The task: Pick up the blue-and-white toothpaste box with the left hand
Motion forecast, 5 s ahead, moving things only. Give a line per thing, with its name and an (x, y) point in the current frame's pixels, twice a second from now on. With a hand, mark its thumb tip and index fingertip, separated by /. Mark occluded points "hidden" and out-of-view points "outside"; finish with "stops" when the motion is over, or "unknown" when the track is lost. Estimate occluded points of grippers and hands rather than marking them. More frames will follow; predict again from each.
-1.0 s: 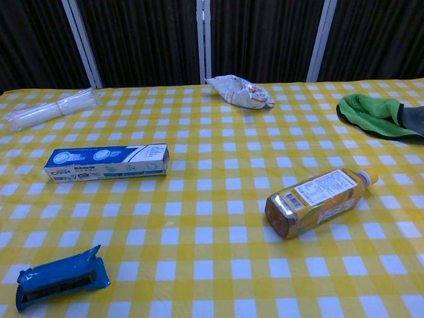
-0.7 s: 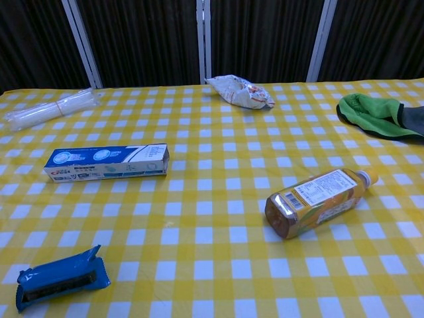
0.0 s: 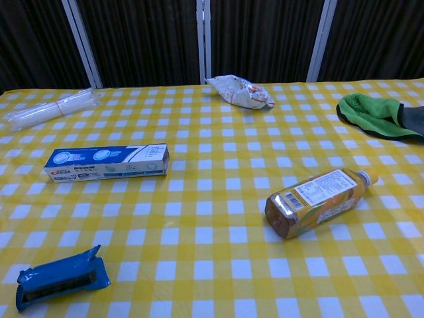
blue-and-white toothpaste box: (107, 162) (107, 162) (107, 162) (107, 162) (107, 162) (119, 151) (113, 107) (104, 65) (113, 32) (106, 36) (91, 65)
toothpaste tube with white cap: hidden hidden hidden hidden hidden hidden hidden hidden (189, 134) (189, 149) (163, 163)
left robot hand: outside outside (7, 166)/(42, 113) (35, 174)/(67, 130) (62, 177)/(84, 145) (78, 165)/(84, 140) (68, 120)/(72, 92) (53, 58)/(72, 31) outside outside (36, 60)/(55, 28)

